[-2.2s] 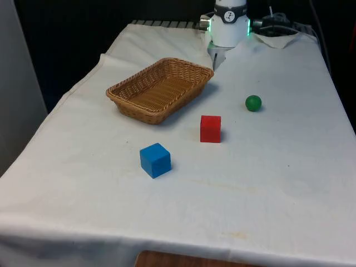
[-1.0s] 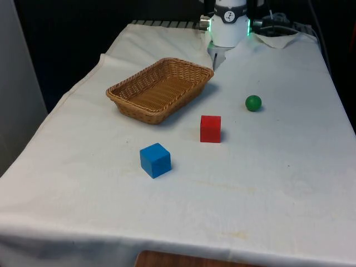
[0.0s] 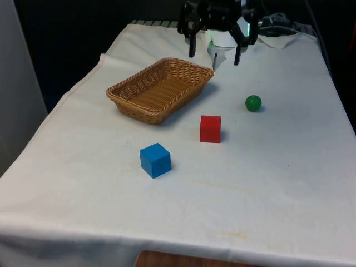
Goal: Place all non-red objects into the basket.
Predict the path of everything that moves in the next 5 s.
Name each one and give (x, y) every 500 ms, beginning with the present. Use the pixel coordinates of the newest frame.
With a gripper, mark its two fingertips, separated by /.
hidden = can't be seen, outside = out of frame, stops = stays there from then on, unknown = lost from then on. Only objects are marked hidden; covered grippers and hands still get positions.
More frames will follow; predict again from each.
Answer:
black two-finger gripper: (191, 56)/(236, 64) (183, 75)/(225, 85) (176, 95)/(217, 106) (173, 110)/(212, 123) (167, 119)/(202, 133) (162, 126)/(195, 141) (158, 132)/(190, 147) (153, 138)/(184, 154) (145, 142)/(175, 159) (144, 149)/(173, 165) (149, 152)/(166, 166)

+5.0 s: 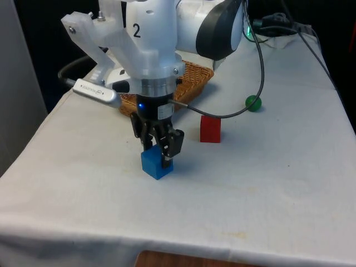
blue cube: (157, 161) (155, 159) (151, 138) (147, 119) (143, 100) (144, 89) (148, 82) (151, 75) (153, 71) (155, 69) (151, 68)
black two-finger gripper: (149, 152)/(166, 166) (146, 149)/(164, 163) (142, 128)/(160, 142) (138, 109)/(156, 123) (135, 91)/(153, 104) (136, 79)/(154, 93) (139, 73)/(157, 85) (142, 66)/(160, 78) (145, 62)/(162, 74) (146, 60)/(164, 72) (142, 59)/(160, 70)

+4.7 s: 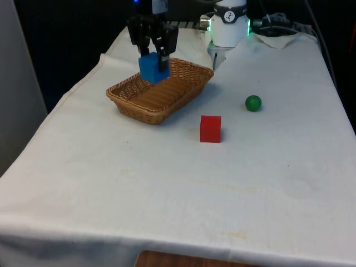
blue cube: (154, 68) (149, 68) (144, 72) (145, 77) (149, 82) (151, 90) (151, 95) stops
black two-finger gripper: (145, 59)/(163, 70) (140, 59)/(157, 70) (135, 64)/(152, 75) (137, 68)/(154, 79) (142, 74)/(158, 85) (144, 81)/(160, 92) (141, 77)/(167, 88) (147, 69)/(174, 79) (159, 60)/(188, 69) (176, 52)/(207, 59) (196, 47)/(229, 54)

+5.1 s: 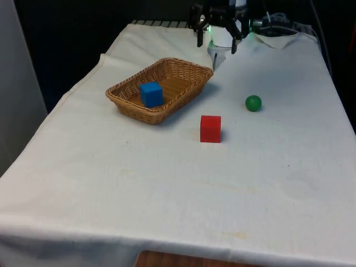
black two-finger gripper: (200, 46)/(233, 53) (214, 47)/(249, 53) (230, 50)/(265, 56) (238, 56)/(273, 62) (240, 65)/(276, 71) (242, 74)/(277, 79) (241, 80)/(275, 86) (238, 90)/(271, 96) (234, 97)/(267, 104) (240, 103)/(260, 107) (242, 101)/(260, 105)

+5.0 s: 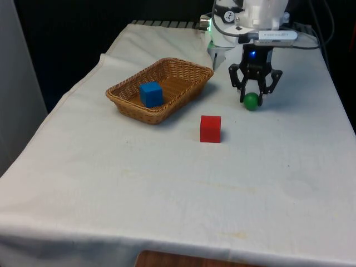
green ball: (251, 101) (253, 83) (252, 71) (243, 66) (230, 65) (215, 64) (203, 63) (192, 62) (184, 62) (176, 66) (171, 71)
black two-finger gripper: (242, 101)/(260, 105) (243, 84)/(262, 87) (242, 72)/(261, 76) (234, 68)/(252, 71) (220, 67)/(238, 70) (206, 66)/(224, 69) (194, 65)/(211, 67) (184, 63)/(201, 67) (175, 64)/(192, 67) (168, 68)/(184, 71) (163, 71)/(180, 75)

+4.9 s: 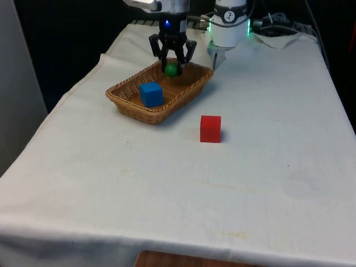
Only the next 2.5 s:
green ball: (171, 70) (169, 78) (165, 86) (163, 88) stops
black two-finger gripper: (164, 71)/(180, 75) (160, 71)/(180, 76) (156, 70)/(182, 76) (161, 65)/(191, 69) (171, 57)/(203, 59) (179, 49)/(213, 51)

